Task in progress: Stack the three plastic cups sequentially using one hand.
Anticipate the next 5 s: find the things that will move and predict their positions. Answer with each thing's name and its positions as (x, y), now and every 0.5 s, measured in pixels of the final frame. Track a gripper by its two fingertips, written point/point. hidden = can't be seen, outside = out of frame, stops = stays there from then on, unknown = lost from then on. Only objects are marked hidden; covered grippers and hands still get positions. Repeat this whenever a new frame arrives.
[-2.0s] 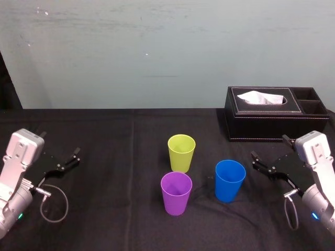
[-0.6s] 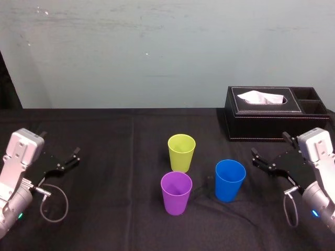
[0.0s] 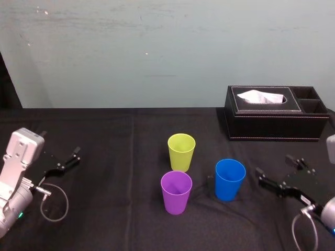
robot's right gripper: (257, 169)/(285, 158) (243, 203)/(269, 189) (231, 206)/(257, 193) (224, 198)/(250, 185) (220, 193)/(247, 181) (218, 191)/(244, 179) (214, 189)/(240, 177) (212, 186)/(238, 175) (213, 185)/(239, 174) (214, 184)/(238, 174) (216, 183)/(235, 175)

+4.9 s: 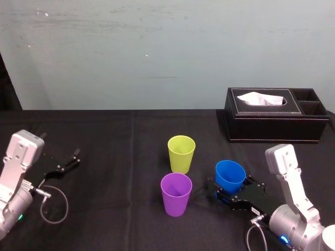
blue plastic cup: (229, 180) (230, 169) (228, 155) (219, 142) (206, 132) (195, 127) (189, 126) (186, 127) (184, 128) (183, 130) (182, 139)
robot's right gripper: (216, 183)/(235, 175) (216, 179)/(235, 170) (216, 159)/(235, 148) (205, 148)/(224, 138) (193, 134)/(211, 124) (181, 131)/(199, 122) (176, 130)/(194, 121) (172, 131)/(190, 122) (171, 133)/(189, 124) stops

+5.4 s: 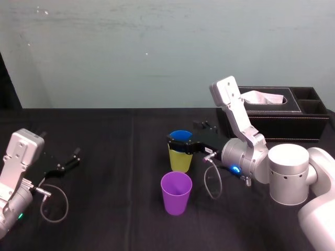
robot's right gripper: (168, 136)/(193, 124) (170, 137)/(194, 124) (186, 149)/(211, 134) (197, 181)/(221, 164) (194, 205)/(218, 187) (183, 213)/(207, 192) (176, 212)/(200, 191) (172, 211)/(196, 191) (167, 209)/(191, 190) (163, 206)/(187, 187) (162, 203)/(186, 185)

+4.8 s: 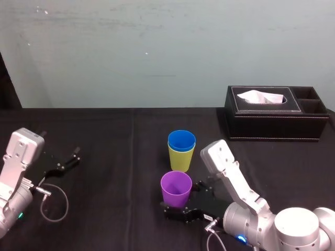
purple plastic cup: (176, 192) (176, 192) (176, 192) (176, 192) (176, 192) (180, 177) (179, 150) (179, 136) (179, 125) (178, 120) (178, 122)
robot's right gripper: (162, 204)/(186, 186) (161, 202)/(185, 184) (159, 202)/(183, 184) (160, 201)/(182, 185) (162, 199)/(179, 187) (168, 183)/(186, 169) (165, 156)/(183, 145) (164, 129)/(183, 119) (166, 124)/(184, 115) (164, 124)/(183, 114) (165, 126)/(183, 117)

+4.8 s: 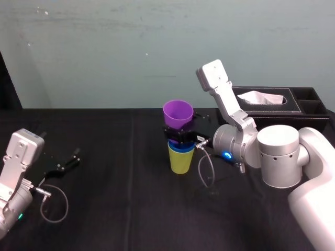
purple plastic cup: (177, 121) (180, 123) (180, 132) (180, 140) (181, 145) stops
robot's right gripper: (164, 126)/(183, 116) (166, 128)/(185, 119) (167, 130)/(185, 121) (164, 132)/(189, 119) (165, 131)/(190, 119) (183, 119)/(211, 106) (203, 138)/(232, 127) (214, 147)/(243, 139) stops

